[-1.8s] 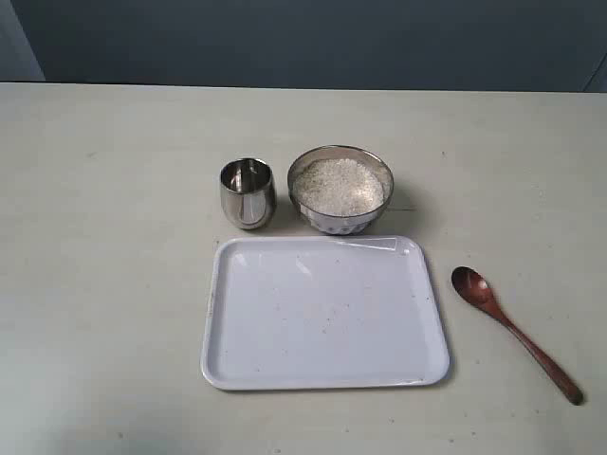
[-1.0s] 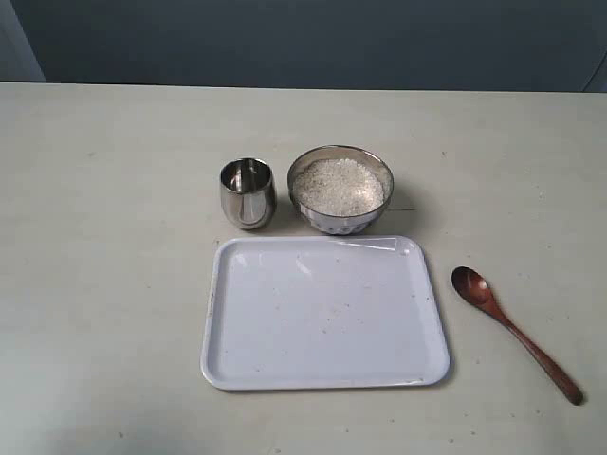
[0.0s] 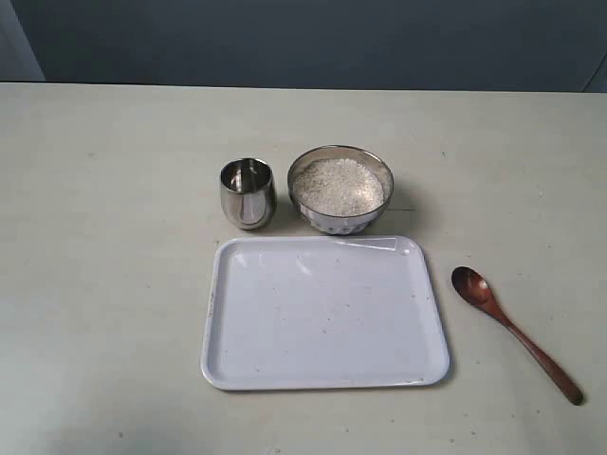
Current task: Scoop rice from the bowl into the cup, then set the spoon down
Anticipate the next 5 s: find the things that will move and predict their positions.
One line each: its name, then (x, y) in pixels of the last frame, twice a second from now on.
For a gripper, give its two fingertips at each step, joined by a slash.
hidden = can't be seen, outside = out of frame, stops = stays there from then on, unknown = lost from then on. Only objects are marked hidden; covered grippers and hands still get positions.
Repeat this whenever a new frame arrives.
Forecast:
robot's right gripper: outside outside outside outside outside outside outside (547, 281)/(587, 275) (524, 351)/(559, 342) (529, 373)/(562, 361) (541, 380)/(555, 374)

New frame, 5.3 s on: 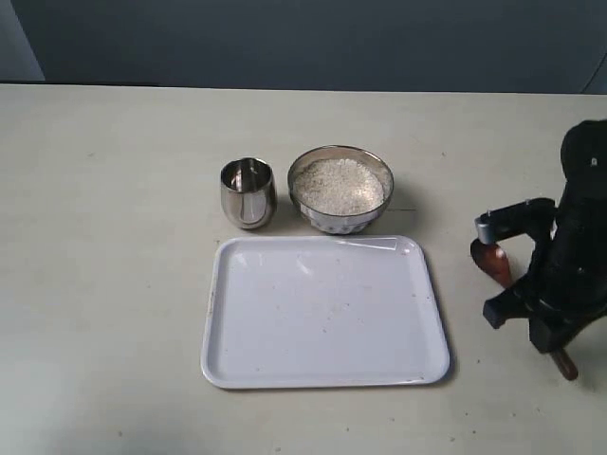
wooden spoon: (523, 305) (535, 184) (441, 144) (409, 148) (398, 162) (392, 165) (387, 158) (384, 157) (383, 170) (384, 182) (382, 183)
robot's right gripper: (542, 350)/(558, 344) (559, 219)/(573, 209) (472, 164)/(479, 150) (443, 160)/(444, 145) (434, 171)/(434, 156) (432, 182)/(431, 167) (431, 171)/(429, 156) (436, 145)/(432, 131) (427, 168)/(422, 154) (421, 186)/(416, 173) (421, 187)/(418, 174)

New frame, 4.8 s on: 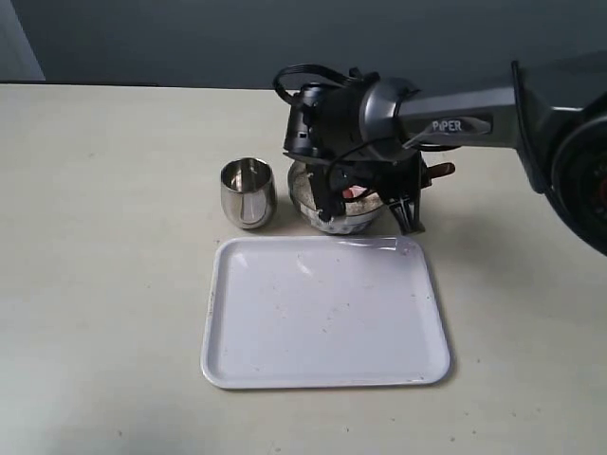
wooden spoon: (385, 184) (378, 181) (381, 184) (377, 188) (377, 188) (377, 180) (376, 176) (371, 180) (371, 179) (370, 174) (363, 171)
robot's right gripper: (426, 189)/(422, 176) (415, 190)/(414, 177) (422, 196)/(421, 183) (417, 202)/(417, 189) (417, 203)/(417, 190) (417, 198)/(417, 184) (416, 193)/(417, 179) (411, 199)/(412, 185) (411, 199)/(412, 185) (410, 191)/(412, 177) (408, 189)/(410, 175)

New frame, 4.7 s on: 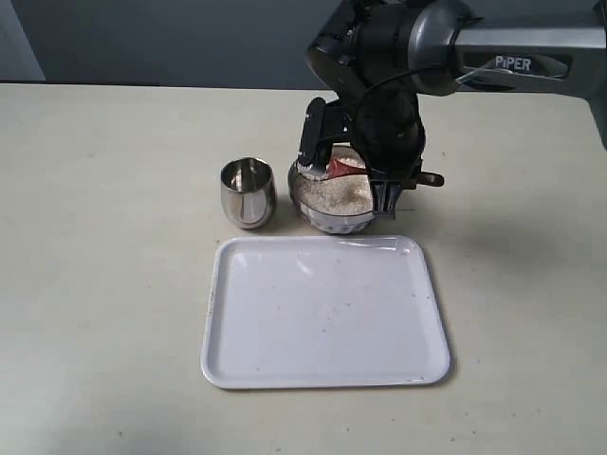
wooden spoon: (369, 173) (359, 170) (349, 168) (341, 167) (337, 166) (330, 162) (317, 161) (309, 173) (303, 171) (298, 167) (290, 159)
robot's right gripper: (410, 191)/(412, 178) (394, 176)/(396, 162) (386, 185)/(388, 172) (384, 188)/(386, 174) (375, 186)/(377, 173) (375, 189)/(377, 176) (357, 180)/(360, 167) (345, 194)/(348, 181) (341, 191)/(343, 178) (338, 186)/(339, 173) (331, 176)/(332, 162)

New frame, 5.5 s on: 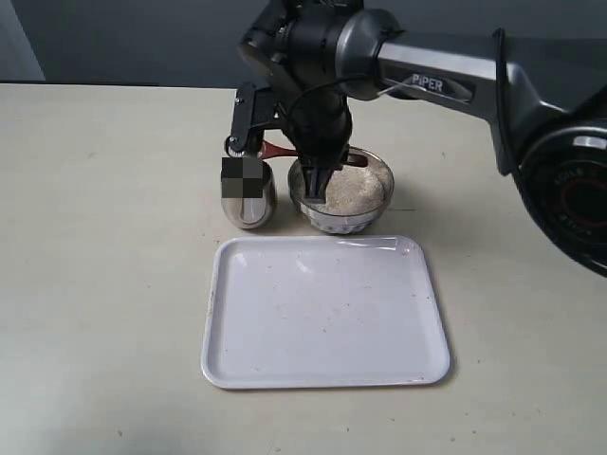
wooden spoon: (295, 154) (293, 169) (295, 163) (295, 160) (295, 158) (294, 155) (293, 153) (292, 151) (291, 150) (287, 151) (284, 157)
robot's right gripper: (335, 170)/(336, 156) (334, 186)/(334, 173) (336, 181)/(337, 167) (337, 174)/(337, 161) (338, 173)/(338, 159) (337, 170)/(337, 156) (335, 167)/(335, 153) (336, 162)/(337, 148) (333, 162)/(335, 147) (331, 162)/(332, 148) (327, 172)/(329, 158)

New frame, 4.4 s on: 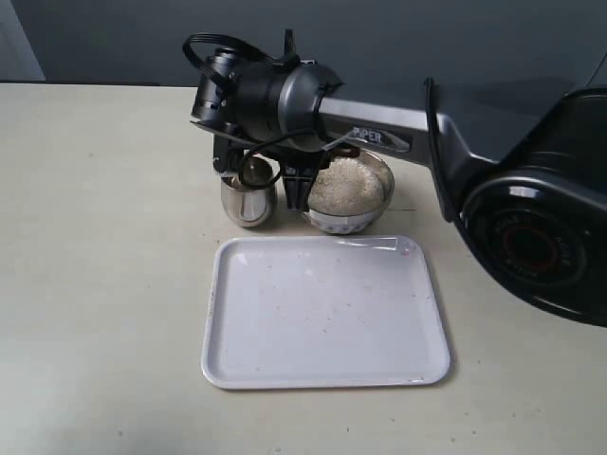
wooden spoon: (287, 150) (285, 155) (283, 161) (282, 163) (285, 155) (288, 148) (292, 156) (300, 161) (300, 165) (297, 163) (292, 152)
robot's right gripper: (331, 162)/(332, 148) (327, 171)/(329, 157) (325, 176)/(327, 162) (325, 179)/(328, 165) (329, 176)/(332, 162) (328, 166)/(331, 152) (335, 178)/(337, 164) (345, 178)/(347, 163) (345, 180)/(347, 165) (350, 171)/(351, 156) (336, 170)/(336, 155)

